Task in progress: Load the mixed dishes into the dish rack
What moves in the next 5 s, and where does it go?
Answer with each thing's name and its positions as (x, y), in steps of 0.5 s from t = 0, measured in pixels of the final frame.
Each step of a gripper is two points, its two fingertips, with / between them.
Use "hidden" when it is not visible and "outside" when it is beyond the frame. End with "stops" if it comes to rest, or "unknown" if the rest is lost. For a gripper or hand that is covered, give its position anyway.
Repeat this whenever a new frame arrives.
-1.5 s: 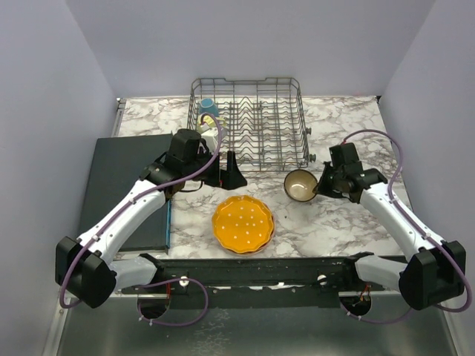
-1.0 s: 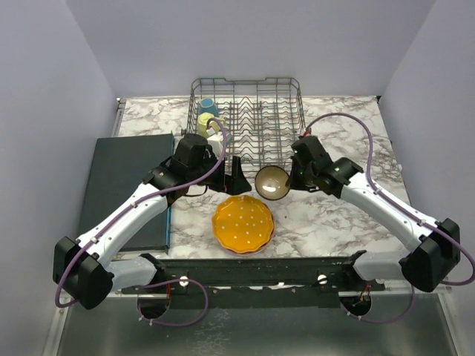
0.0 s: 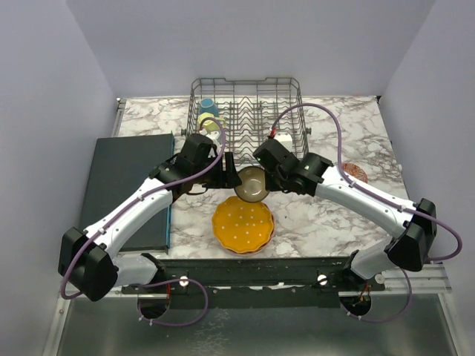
dark bowl with beige interior: (252, 184) (249, 184) (246, 184) (246, 186) (243, 180) (242, 176) stops
robot's left gripper: (226, 182)/(241, 182) (229, 183)/(239, 183) (233, 184)/(234, 184) (233, 185)/(234, 185) (232, 181)/(232, 181) (234, 177)/(234, 177) stops
robot's right gripper: (270, 182)/(270, 182) (267, 181)/(267, 181) (265, 181)/(265, 181) (258, 181)/(279, 180) (257, 182)/(280, 182) (250, 179)/(270, 182) (252, 176)/(267, 181) (248, 173)/(260, 178) (248, 173)/(257, 178) stops

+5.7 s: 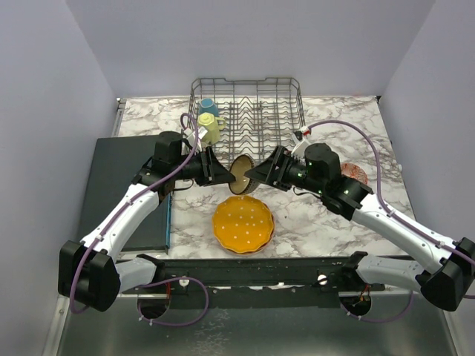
dark bowl with beige interior: (243, 175) (253, 169) (267, 150) (276, 131) (274, 119) hidden (284, 113) stops
robot's left gripper: (231, 178)/(235, 177) (227, 176)/(234, 174) (219, 180)/(228, 179) (215, 185)/(224, 185) (210, 185)/(220, 186) stops
robot's right gripper: (247, 173)/(258, 178) (253, 167)/(267, 171) (262, 147)/(279, 149) (263, 128)/(282, 126) (266, 122)/(283, 116) (273, 121)/(287, 113) (276, 116)/(289, 107) (277, 119)/(289, 110) (277, 119)/(288, 110) (276, 119)/(289, 109) (272, 120)/(287, 109)

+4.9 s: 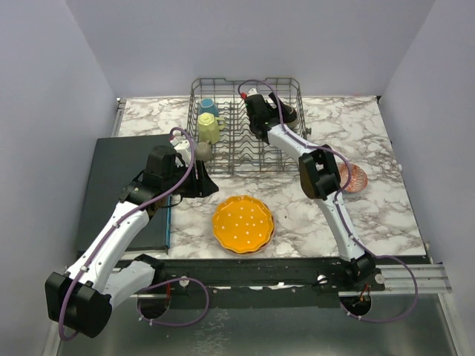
robot's right gripper: (272, 120)/(288, 108) (270, 123)/(286, 111) (273, 117)/(291, 106) (281, 115)/(305, 107) (300, 141)/(325, 139) (333, 166)/(356, 172) (347, 181)/(363, 195) (353, 181)/(365, 198) (354, 183)/(362, 197) (352, 189)/(355, 195) (353, 192)/(353, 192)

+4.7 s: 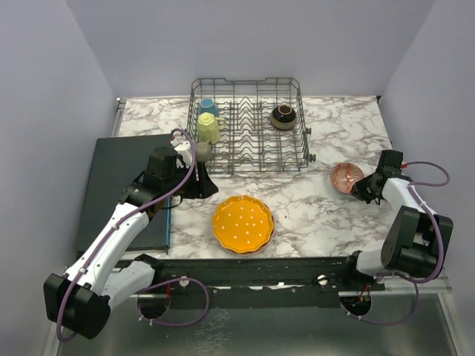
red and blue patterned bowl: (347, 178) (350, 173) (339, 166) (316, 159) (283, 161) (254, 170) (239, 173) (233, 179) (230, 182) (227, 184) (226, 185)
robot's left gripper: (206, 188)/(218, 189) (206, 188)/(218, 189) (206, 188)/(219, 189) (207, 189)/(221, 190) (212, 186)/(225, 187) (214, 183)/(226, 183) (213, 183)/(226, 182) (210, 180)/(221, 179) (212, 180)/(220, 180) (211, 182)/(218, 181) (213, 184)/(214, 184)
robot's right gripper: (353, 193)/(353, 193) (356, 189)/(356, 189) (360, 177)/(360, 177) (329, 170)/(329, 170) (297, 167)/(297, 167) (272, 174)/(272, 174) (255, 173)/(255, 173) (249, 179)/(249, 179) (245, 180)/(245, 180) stops

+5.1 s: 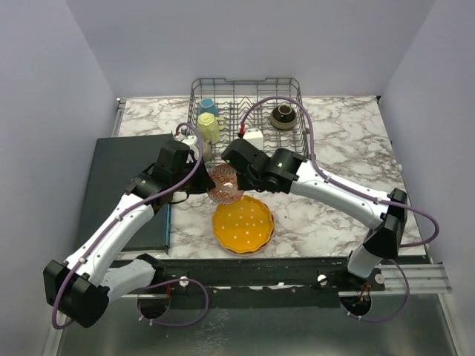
red and blue patterned bowl: (226, 185) (229, 184) (231, 181) (231, 175) (233, 174) (234, 172) stops
robot's left gripper: (213, 184)/(214, 184) (215, 185)/(216, 185) (221, 181)/(221, 181) (221, 177)/(222, 177) (226, 177)/(226, 177) stops
robot's right gripper: (240, 182)/(247, 180) (243, 185)/(261, 183) (251, 177)/(268, 177) (245, 180)/(262, 179) (241, 181)/(254, 181) (241, 177)/(252, 179) (242, 174)/(252, 177) (243, 173)/(251, 176) stops

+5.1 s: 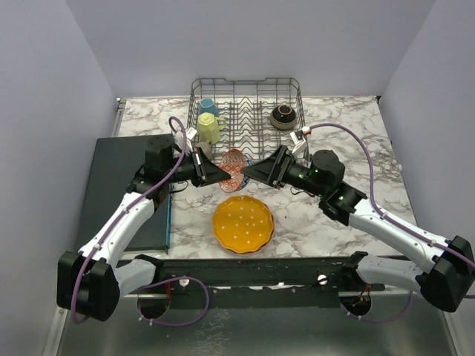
red and blue patterned bowl: (235, 171) (242, 168) (259, 155) (278, 142) (281, 140) (281, 140) (281, 140) (282, 144) (284, 146) stops
robot's left gripper: (229, 176)/(230, 175) (227, 178)/(232, 175) (219, 180)/(227, 178) (214, 185)/(224, 184) (212, 187)/(221, 186) stops
robot's right gripper: (242, 170)/(249, 174) (246, 168)/(255, 172) (257, 152)/(272, 155) (269, 139)/(288, 141) (270, 132)/(289, 131) (270, 138)/(287, 133) (270, 138)/(286, 132) (273, 141)/(289, 134) stops

